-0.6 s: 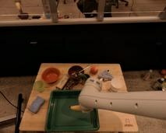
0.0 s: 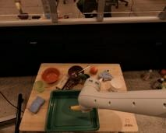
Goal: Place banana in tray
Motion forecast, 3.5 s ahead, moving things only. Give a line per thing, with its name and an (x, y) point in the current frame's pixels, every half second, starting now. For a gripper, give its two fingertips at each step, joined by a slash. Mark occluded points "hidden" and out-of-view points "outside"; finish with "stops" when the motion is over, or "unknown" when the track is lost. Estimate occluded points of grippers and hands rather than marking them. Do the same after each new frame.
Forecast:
yellow banana: (80, 108) (77, 109) (73, 109) (69, 110) (68, 110) (68, 110) (69, 110) (68, 113)
robot's right gripper: (83, 111)/(83, 108) (80, 111)/(80, 109) (73, 111)/(72, 110) (71, 111)/(70, 110) (68, 113)/(67, 112) (70, 115)/(65, 110) (75, 119)/(63, 104) (77, 118)/(64, 103)

